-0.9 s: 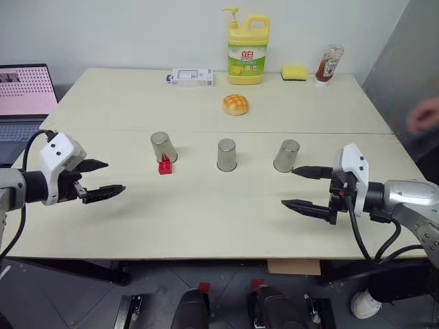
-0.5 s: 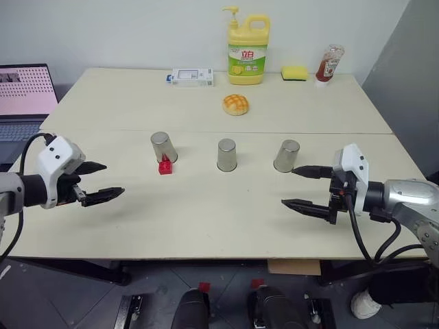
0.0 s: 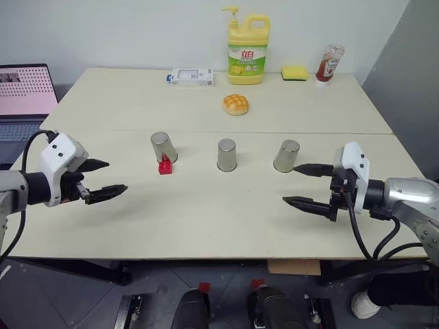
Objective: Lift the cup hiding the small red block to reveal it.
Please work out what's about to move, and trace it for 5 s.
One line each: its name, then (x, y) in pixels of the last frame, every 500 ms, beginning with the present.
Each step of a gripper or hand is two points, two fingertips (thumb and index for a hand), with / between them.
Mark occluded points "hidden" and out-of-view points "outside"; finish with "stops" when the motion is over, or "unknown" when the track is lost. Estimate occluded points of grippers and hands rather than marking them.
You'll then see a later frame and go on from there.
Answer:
steel cup: (163, 148) (163, 148) (162, 149) (157, 153) hidden (219, 154) (219, 154) (219, 154) (224, 149) (241, 140) (255, 152)
steel cup: (227, 155) (227, 155) (227, 155) (227, 155) hidden (147, 155) (147, 155) (147, 155) (147, 155) (148, 154) (142, 156)
small red block: (165, 167) (165, 167) (165, 168) (165, 169) hidden hidden hidden hidden hidden (220, 159) (215, 160)
left gripper: (110, 164)/(128, 186) (113, 166)/(131, 188) (116, 165)/(134, 187) (117, 163)/(135, 186) (117, 163)/(135, 185) (129, 162)/(146, 187) (138, 162)/(153, 187) (143, 162)/(157, 188) (145, 161)/(159, 186) (147, 158)/(161, 183) (150, 156)/(164, 182)
right gripper: (292, 169)/(283, 198) (301, 166)/(289, 194) (303, 166)/(291, 194) (304, 165)/(292, 192) (304, 164)/(292, 192) (291, 160)/(278, 188) (255, 147)/(240, 168) (226, 139)/(211, 155) (229, 139)/(215, 153) (245, 131)/(229, 145) (252, 142)/(235, 159)
hand on the left: outside outside (340, 121)/(333, 115) (189, 151)/(174, 141) outside (279, 112)/(265, 107) outside (437, 150)/(431, 147) outside outside outside
hand on the right: outside outside outside (263, 104)/(252, 97) (178, 152)/(166, 149) (159, 80)/(143, 81) outside outside outside outside outside

